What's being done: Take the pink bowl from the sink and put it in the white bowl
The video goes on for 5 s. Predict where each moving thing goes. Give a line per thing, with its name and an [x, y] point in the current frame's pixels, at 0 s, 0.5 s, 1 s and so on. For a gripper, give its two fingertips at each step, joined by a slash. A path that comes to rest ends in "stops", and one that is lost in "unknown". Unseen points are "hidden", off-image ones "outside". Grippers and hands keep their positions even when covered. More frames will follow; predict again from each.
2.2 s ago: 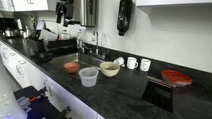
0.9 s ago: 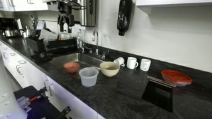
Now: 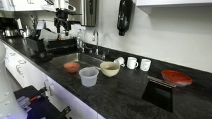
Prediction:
gripper: [67, 36]/[59, 33] [68, 40]/[60, 37] [68, 43]/[60, 40] [69, 54]/[64, 50] [70, 56]/[65, 51] [68, 60]/[64, 55] [69, 68]/[65, 63] [71, 70]/[67, 65] [71, 71]/[69, 68] [71, 70]/[71, 69] [72, 67]/[72, 67]

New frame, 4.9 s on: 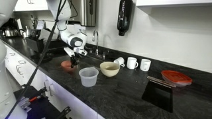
pink bowl: [69, 66] [73, 58] [75, 55] [75, 55] [76, 55] [83, 55] [93, 54] [101, 55] [104, 58] [105, 61] [107, 63]
gripper: [72, 68]/[72, 68] [76, 60]/[76, 60] [78, 56]/[78, 55] [75, 56]/[75, 56] [75, 56]/[75, 56] [86, 59]/[86, 59] [91, 56]/[91, 56] [95, 56]/[95, 56] [97, 58]/[98, 58] [96, 63]/[96, 62] [98, 65]/[99, 64]

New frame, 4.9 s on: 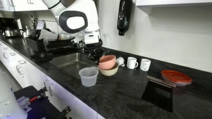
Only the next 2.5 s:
pink bowl: [107, 62] [107, 66] stops
gripper: [98, 65]/[98, 64] [99, 65]/[99, 64] [97, 64]/[101, 60] [94, 56]/[100, 49] [80, 52]/[85, 46] unknown

